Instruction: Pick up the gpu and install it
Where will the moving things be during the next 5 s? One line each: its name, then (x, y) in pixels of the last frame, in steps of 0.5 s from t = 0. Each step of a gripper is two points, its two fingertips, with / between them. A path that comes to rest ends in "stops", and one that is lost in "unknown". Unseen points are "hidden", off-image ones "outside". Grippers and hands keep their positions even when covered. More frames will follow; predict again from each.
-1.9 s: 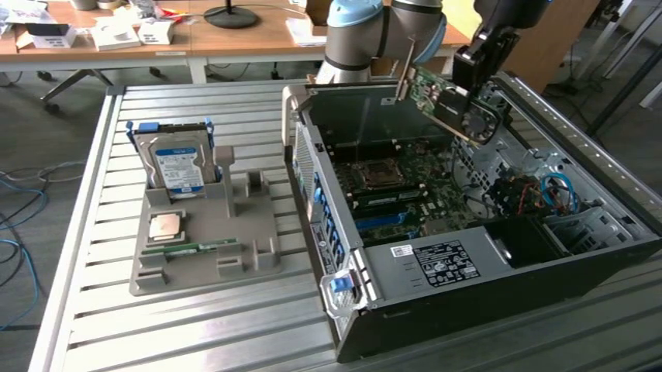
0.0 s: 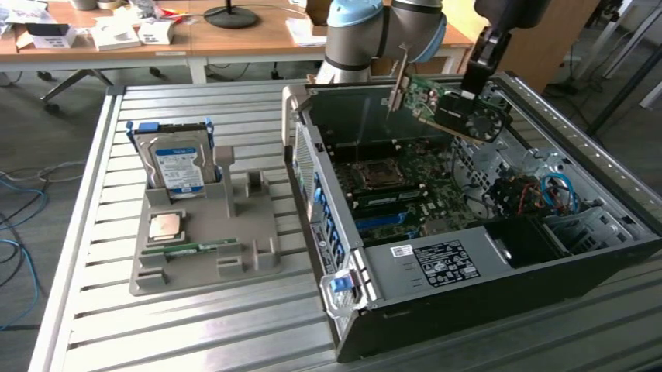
gripper: (464, 103)/(461, 108) (464, 103)/(462, 109) (464, 104)/(463, 110) (465, 105)/(465, 111) (465, 105)/(466, 112) (466, 106)/(468, 112) (467, 107)/(469, 113) stops

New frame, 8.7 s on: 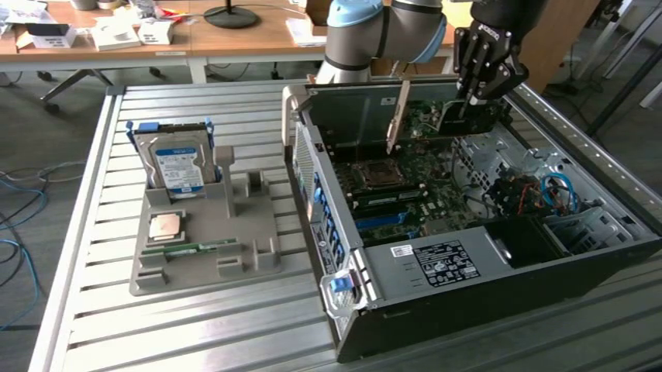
green graphics card: (448, 119) (448, 119) (448, 119) (447, 122) (445, 126) (443, 129) (442, 133) (440, 136) (439, 139) (437, 142) (436, 143)
gripper: (460, 107)/(465, 114) (460, 107)/(465, 114) (459, 108)/(465, 115) (458, 111)/(463, 118) (456, 114)/(462, 121) (455, 117)/(460, 124) (454, 120)/(459, 127) (452, 124)/(457, 131) (450, 128)/(455, 135) (449, 131)/(454, 138) (447, 133)/(452, 140)

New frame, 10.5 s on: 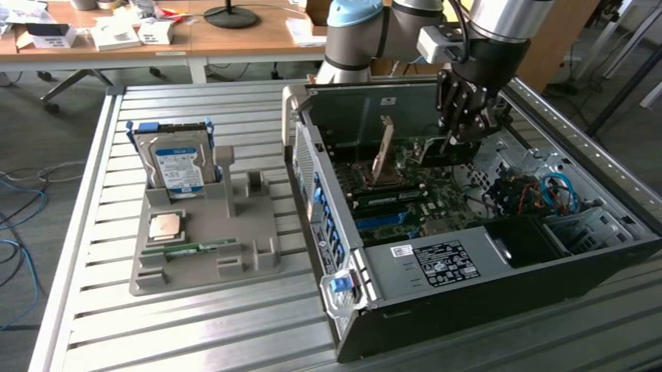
green graphics card: (429, 153) (429, 153) (428, 153) (425, 154) (421, 154) (418, 155) (414, 156) (411, 157) stops
gripper: (442, 142)/(446, 150) (442, 142)/(446, 150) (439, 142)/(444, 150) (437, 143)/(441, 150) (436, 143)/(441, 151) (432, 144)/(437, 151) (426, 144)/(430, 152) (425, 145)/(429, 152) stops

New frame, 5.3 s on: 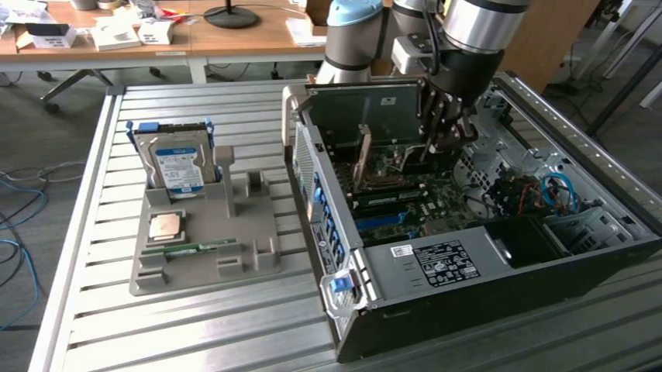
green graphics card: (410, 162) (409, 163) (409, 164) (409, 165) (409, 166) (409, 168) (409, 170) (409, 172) (410, 175) (410, 177) (409, 181)
gripper: (422, 150)/(426, 158) (422, 151)/(426, 159) (422, 151)/(426, 159) (422, 152)/(426, 160) (421, 153)/(425, 161) (420, 156)/(424, 164) (419, 158)/(423, 166) (421, 161)/(425, 168) (423, 164)/(427, 172) (423, 166)/(427, 174) (422, 170)/(426, 178)

